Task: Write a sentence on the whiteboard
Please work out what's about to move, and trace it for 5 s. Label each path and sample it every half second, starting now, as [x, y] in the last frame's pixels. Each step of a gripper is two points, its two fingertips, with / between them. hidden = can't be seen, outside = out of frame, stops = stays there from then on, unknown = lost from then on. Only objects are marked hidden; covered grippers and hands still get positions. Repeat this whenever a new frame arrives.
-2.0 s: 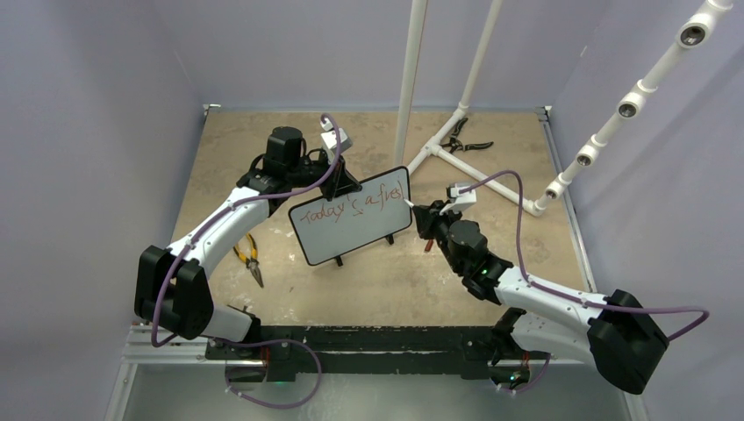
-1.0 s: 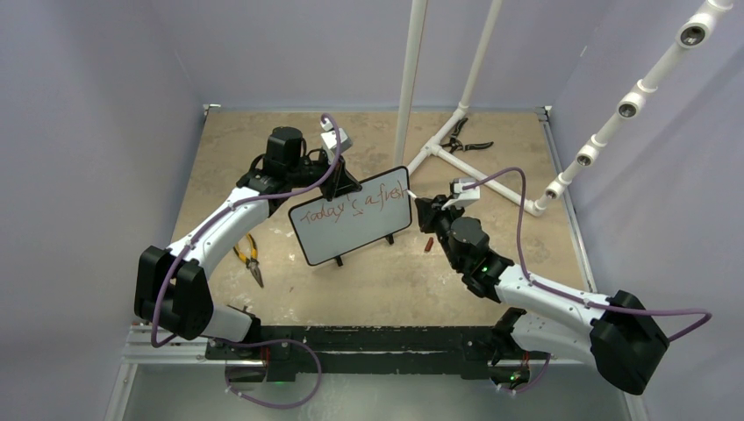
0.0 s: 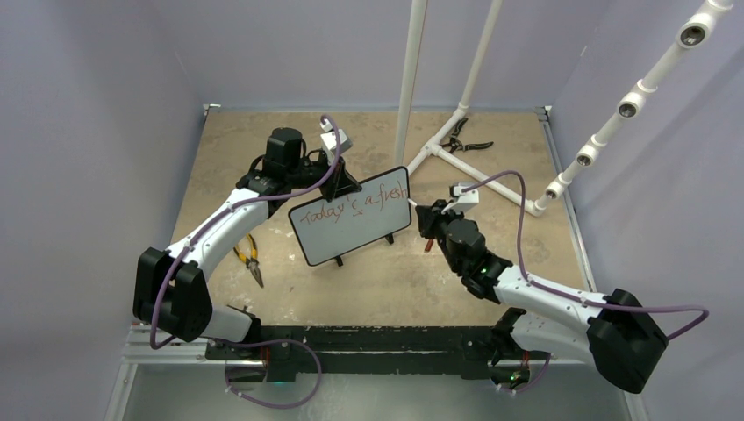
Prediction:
white marker pen: [418, 207] [425, 206] [428, 210] [399, 226] [349, 260] [328, 255] stops
robot's left gripper: [361, 186]/[362, 188] [358, 181]/[365, 193] [312, 161]/[329, 171] [273, 192]/[299, 196] [283, 218]/[307, 219] [294, 223]/[307, 223] stops
robot's right gripper: [419, 205]/[421, 205] [426, 203]/[428, 203] [428, 209]/[430, 208] [399, 225]/[401, 224] [348, 257]/[349, 256] [326, 252]/[328, 250] [326, 250]/[328, 248] [326, 248]/[328, 247] [326, 252]/[328, 250] stops

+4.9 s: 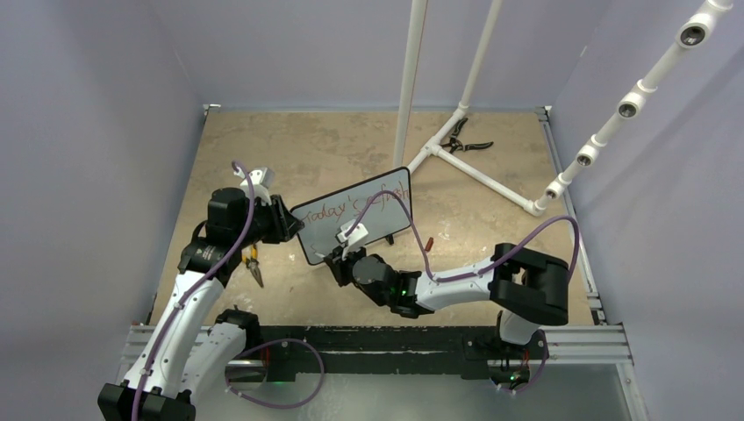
white marker pen: [327, 258] [330, 251] [331, 255] [333, 253] [336, 252] [335, 248] [335, 248] [335, 252] [337, 253] [338, 253] [343, 247]
robot's right gripper: [325, 255]/[328, 254] [328, 249]/[330, 248] [329, 252]/[331, 251] [331, 250]/[333, 249] [336, 249]/[338, 247] [335, 244]/[337, 243] [332, 246]/[334, 245] [334, 250]/[337, 249] [336, 253]/[338, 251] [337, 252]/[339, 250] [341, 244]/[344, 243]

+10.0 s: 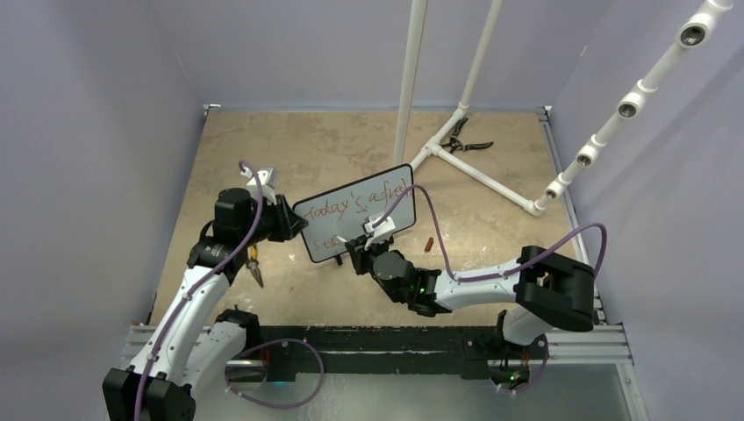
white marker pen: [348, 243] [352, 246] [354, 247] [356, 245] [358, 244] [362, 242] [363, 242] [368, 239] stops
robot's right gripper: [348, 240]/[350, 239] [350, 242]/[353, 241] [353, 245]/[355, 244] [352, 245]/[354, 244] [353, 241]/[355, 240] [361, 239]/[363, 238] [363, 239]/[365, 238] [368, 235]/[370, 234] [370, 229]/[373, 228] [365, 232]/[368, 231] [369, 239]/[371, 239]

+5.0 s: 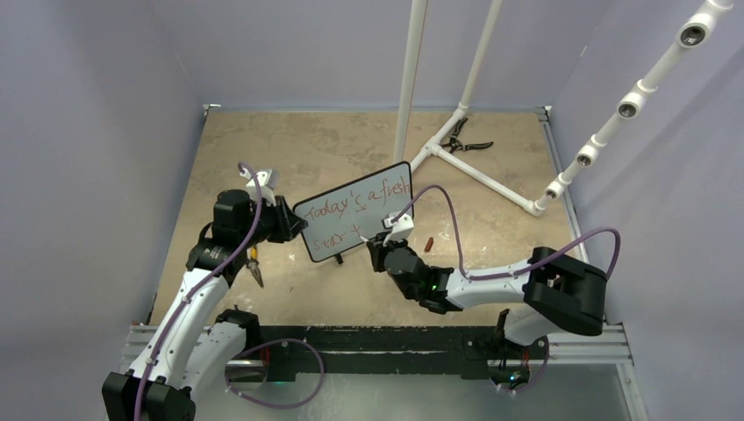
white marker pen: [370, 243] [373, 241] [377, 239] [377, 242] [377, 242] [394, 230] [437, 204] [471, 188] [487, 192] stops
robot's left gripper: [301, 221]/[306, 222] [301, 222]/[306, 222] [301, 222]/[306, 222] [301, 222]/[306, 222] [301, 222]/[306, 222] [290, 216]/[308, 218] [294, 160]/[315, 167] [399, 190]/[414, 204] [424, 245]/[435, 255] [427, 242]/[435, 249] [426, 243]/[430, 245]
robot's right gripper: [369, 240]/[371, 239] [372, 235]/[374, 234] [376, 237]/[378, 236] [376, 239]/[378, 239] [376, 240]/[378, 239] [380, 227]/[382, 226] [428, 203]/[430, 203] [470, 183]/[472, 184] [490, 187]/[492, 188] stops

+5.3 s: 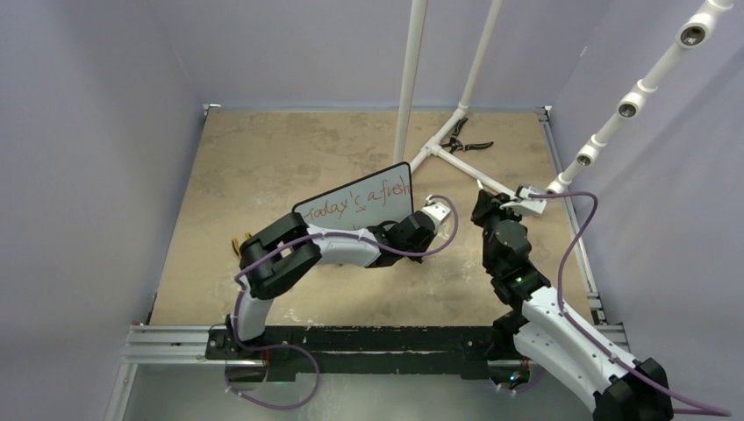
white marker pen: [482, 193] [448, 204] [409, 218] [405, 234] [405, 239] [404, 238] [404, 238] [403, 240] [403, 243] stops
red marker cap: hidden hidden [384, 240] [378, 245] [374, 244] [374, 246] [375, 247] [375, 250] [374, 253] [373, 256] [372, 259]
robot's left gripper: [422, 245]/[424, 246] [390, 218]/[392, 219] [378, 240]/[379, 243] [370, 244]/[371, 246] [369, 244]/[370, 246] [369, 247]/[370, 249] [370, 248]/[370, 250] [370, 248]/[370, 251] [370, 250]/[370, 252] [368, 255]/[368, 257] [368, 258]/[368, 260]
robot's right gripper: [483, 190]/[486, 191] [448, 194]/[450, 194] [409, 215]/[411, 214] [409, 232]/[410, 231] [408, 235]/[408, 233] [408, 233]/[409, 232] [407, 234]/[408, 232] [407, 236]/[407, 235] [405, 238]/[406, 236] [403, 243]/[403, 241] [404, 246]/[403, 244]

